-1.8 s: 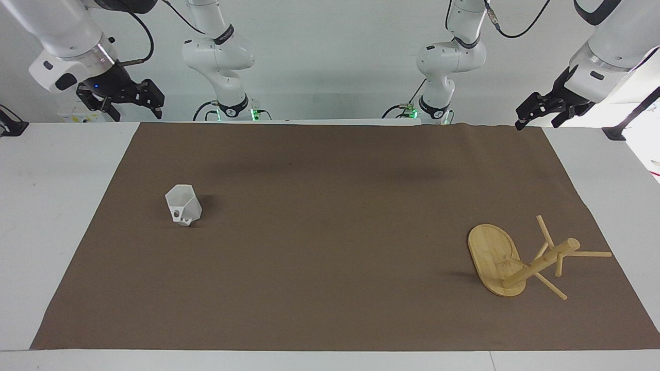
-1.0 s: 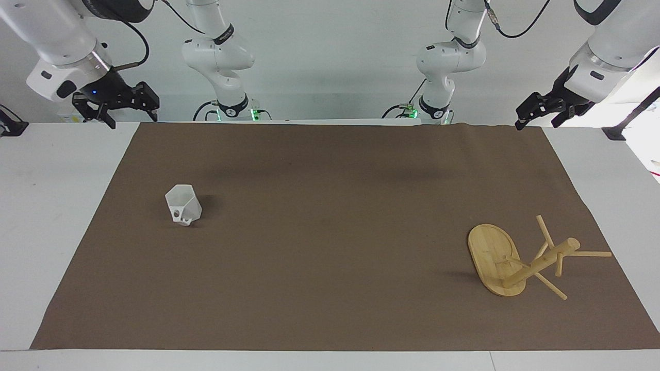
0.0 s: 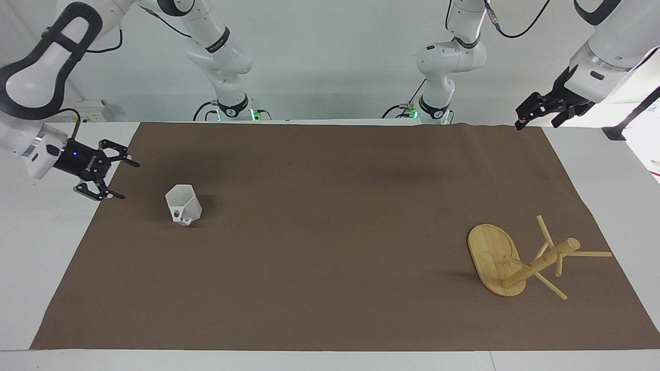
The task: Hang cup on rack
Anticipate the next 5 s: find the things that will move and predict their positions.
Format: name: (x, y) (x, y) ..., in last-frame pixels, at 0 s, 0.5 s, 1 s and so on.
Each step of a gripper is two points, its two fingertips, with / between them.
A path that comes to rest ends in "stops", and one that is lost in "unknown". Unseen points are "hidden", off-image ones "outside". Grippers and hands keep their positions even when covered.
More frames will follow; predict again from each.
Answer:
white faceted cup: (184, 205) (184, 205) (184, 205) (184, 205) (185, 205) (188, 204) (208, 202) (259, 203) (308, 201) (336, 198) (344, 197)
robot's left gripper: (521, 126)/(556, 122) (521, 126)/(556, 122) (521, 126)/(556, 122) (521, 126)/(556, 122) (521, 126)/(555, 122) (521, 126)/(555, 122) (521, 125)/(555, 122) (521, 125)/(555, 122) (521, 125)/(555, 122) (519, 126)/(554, 122) (475, 129)/(512, 129)
robot's right gripper: (124, 197)/(138, 168) (150, 215)/(160, 189) (169, 217)/(176, 192) (174, 218)/(181, 194) (183, 219)/(189, 195) (192, 217)/(197, 194) (208, 213)/(210, 194) (271, 216)/(269, 195) (321, 216)/(319, 194) (347, 212)/(345, 189) (354, 212)/(353, 190)

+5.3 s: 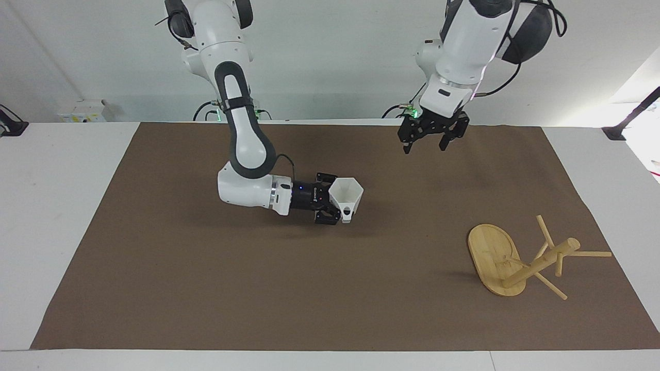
white faceted cup: (346, 198) (347, 201) (348, 201) (347, 202) (346, 203) (348, 205) (368, 224) (394, 231) (421, 232) (452, 242) (468, 251)
robot's left gripper: (407, 152)/(440, 149) (365, 181)/(394, 173) (357, 192)/(382, 183) (351, 197)/(365, 190) (357, 194)/(358, 193) (358, 195)/(359, 194) (370, 210)/(371, 209) (405, 223)/(406, 223) (427, 220)/(427, 220) (452, 230)/(452, 230) (468, 237)/(469, 237)
robot's right gripper: (354, 213)/(353, 190) (355, 215)/(354, 193) (355, 216)/(354, 194) (354, 216)/(354, 194) (353, 217)/(353, 195) (349, 218)/(349, 190) (286, 220)/(286, 192) (204, 209)/(210, 178) (152, 191)/(169, 160) (132, 160)/(164, 137) (110, 131)/(149, 124)

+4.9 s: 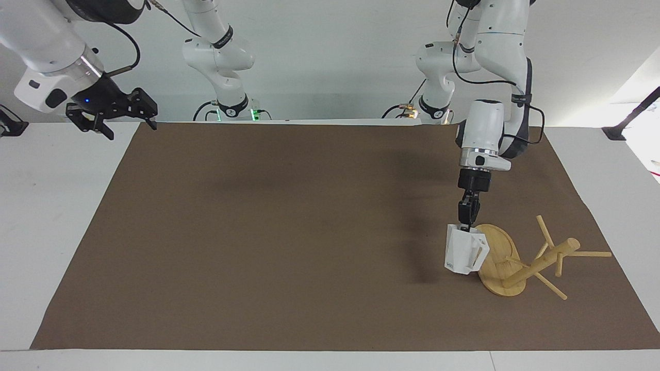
white faceted cup: (465, 250) (482, 252) (487, 257) (498, 262) (508, 272) stops
robot's left gripper: (466, 236)/(467, 236) (480, 238)/(481, 238) (486, 242)/(486, 242) (496, 244)/(496, 244) (500, 248)/(501, 243) (505, 237)/(510, 222) (508, 217)/(516, 196) (500, 191)/(518, 172) (513, 164)/(545, 158) (515, 151)/(551, 151) (521, 134)/(559, 134)
robot's right gripper: (113, 135)/(152, 126) (117, 122)/(155, 119) stops

